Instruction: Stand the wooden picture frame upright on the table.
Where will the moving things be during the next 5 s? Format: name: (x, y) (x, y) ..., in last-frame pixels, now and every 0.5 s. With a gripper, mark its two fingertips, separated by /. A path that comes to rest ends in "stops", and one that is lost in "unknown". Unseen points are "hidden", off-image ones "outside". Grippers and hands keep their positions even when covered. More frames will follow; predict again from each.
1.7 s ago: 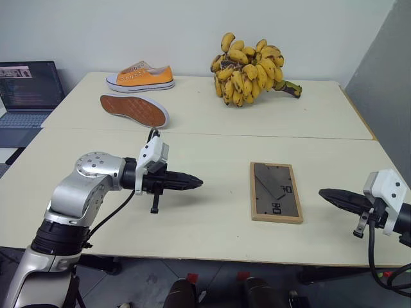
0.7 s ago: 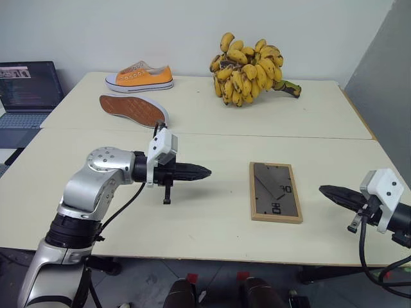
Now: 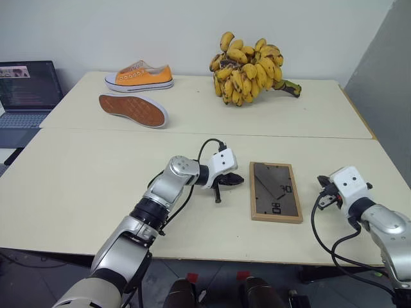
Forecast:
wooden picture frame: (275, 192) (271, 187) (267, 183) (250, 180) (243, 180) (243, 180) (243, 180) (243, 180) (241, 180) (237, 180) (235, 179)
left gripper: (244, 180)/(244, 179) (242, 179)/(242, 178) (241, 179)/(240, 177) (226, 173)/(225, 171) (208, 174)/(207, 174) (195, 182)/(194, 183) (207, 193)/(205, 193) (218, 189)/(216, 190) (224, 184)/(221, 186) (226, 183)/(222, 185) (224, 181)/(221, 184)
right gripper: (317, 178)/(319, 176) (301, 170)/(302, 169) (284, 163)/(286, 161) (267, 164)/(269, 162) (272, 176)/(274, 174) (288, 188)/(290, 186) (288, 187)/(290, 185) (283, 189)/(284, 187) (272, 189)/(273, 187) (260, 185)/(262, 183) (265, 187)/(267, 185)

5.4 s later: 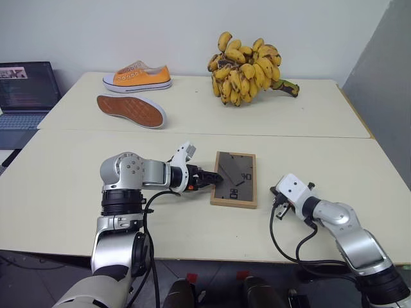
wooden picture frame: (234, 179) (228, 173) (230, 170) (233, 161) (238, 128) (247, 113) (256, 108) (256, 101) (258, 99) (258, 102) (249, 115)
left gripper: (223, 179)/(220, 182) (225, 179)/(221, 182) (226, 174)/(223, 176) (227, 165)/(224, 167) (229, 139)/(226, 141) (235, 129)/(232, 131) (244, 125)/(240, 127) (244, 119)/(240, 120) (246, 115)/(242, 117) (246, 118)/(242, 120) (237, 129)/(234, 130)
right gripper: (270, 189)/(272, 187) (249, 182)/(251, 180) (250, 182)/(252, 180) (256, 174)/(258, 172) (280, 136)/(285, 132) (274, 109)/(287, 100) (256, 103)/(275, 92) (253, 99)/(274, 90) (260, 107)/(282, 95) (269, 125)/(293, 110) (292, 151)/(316, 132)

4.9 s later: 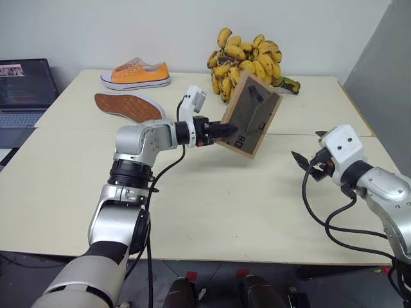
wooden picture frame: (249, 116) (247, 114) (244, 112) (242, 113) (241, 115) (241, 125) (242, 138) (244, 147) (249, 143) (249, 142) (250, 140)
left gripper: (238, 129)/(234, 131) (235, 127)/(232, 129) (233, 125)/(230, 127) (232, 125)/(228, 127) (230, 127)/(227, 129) (232, 135)/(229, 137) (232, 146)/(229, 148) (235, 154)/(232, 155) (237, 151)/(234, 152) (236, 150)/(232, 151) (235, 148)/(231, 149)
right gripper: (291, 151)/(315, 132) (295, 151)/(319, 130) (298, 150)/(322, 128) (298, 146)/(318, 123) (295, 139)/(311, 115) (284, 148)/(295, 129) (275, 146)/(284, 130) (267, 148)/(274, 131) (267, 145)/(271, 127) (268, 142)/(271, 127) (269, 140)/(270, 128)

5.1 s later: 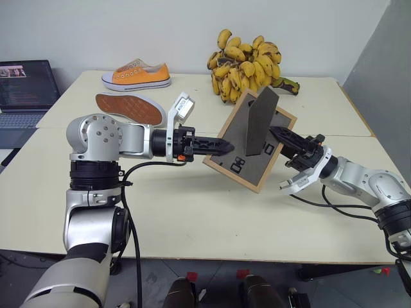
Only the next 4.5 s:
wooden picture frame: (250, 140) (250, 139) (250, 139) (249, 138) (227, 133) (210, 133) (210, 149) (211, 161) (217, 159) (217, 159)
left gripper: (234, 148)/(231, 149) (236, 147)/(231, 148) (233, 141)/(225, 143) (204, 126)/(193, 117) (177, 144)/(163, 136) (155, 162)/(139, 152) (154, 162)/(137, 151) (156, 161)/(139, 150) (174, 156)/(157, 146) (195, 155)/(180, 142)
right gripper: (270, 139)/(270, 128) (270, 138)/(269, 127) (269, 138)/(269, 128) (268, 138)/(267, 128) (241, 146)/(246, 137) (215, 158)/(226, 150) (213, 171)/(224, 164) (212, 183)/(223, 175) (224, 191)/(236, 179) (268, 191)/(279, 176)

